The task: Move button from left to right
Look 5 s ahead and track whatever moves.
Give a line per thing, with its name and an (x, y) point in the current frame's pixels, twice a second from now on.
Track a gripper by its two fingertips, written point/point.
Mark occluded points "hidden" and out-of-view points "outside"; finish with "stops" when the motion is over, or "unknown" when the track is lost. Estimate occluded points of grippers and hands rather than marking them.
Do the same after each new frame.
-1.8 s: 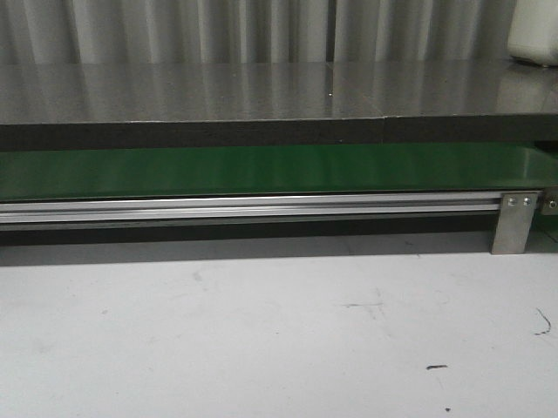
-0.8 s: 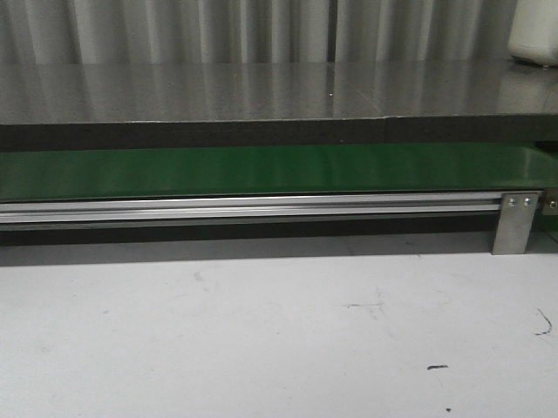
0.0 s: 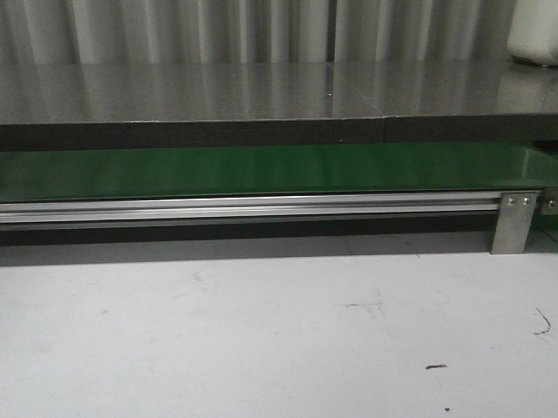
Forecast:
black push button with orange cap: hidden hidden (4, 156) (36, 158) (69, 160) (102, 161) (143, 160) (183, 159) (222, 158) (262, 157) (302, 156)

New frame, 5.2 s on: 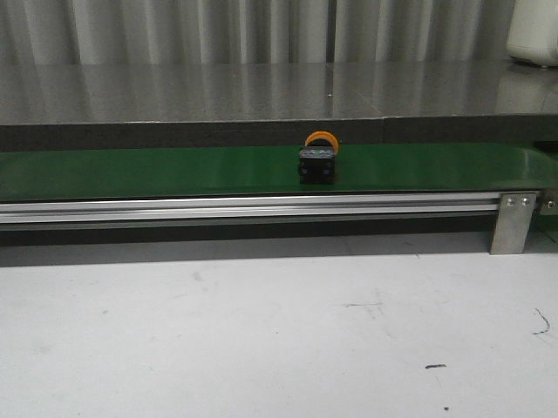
black push button with orange cap: (318, 156) (355, 155) (394, 154) (432, 153) (470, 151) (498, 149) (490, 144) (488, 132) hidden hidden hidden
right gripper: outside outside outside outside (482, 103)/(556, 91) (462, 157)/(525, 154) (476, 156)/(508, 153) (475, 139)/(507, 137) outside outside outside

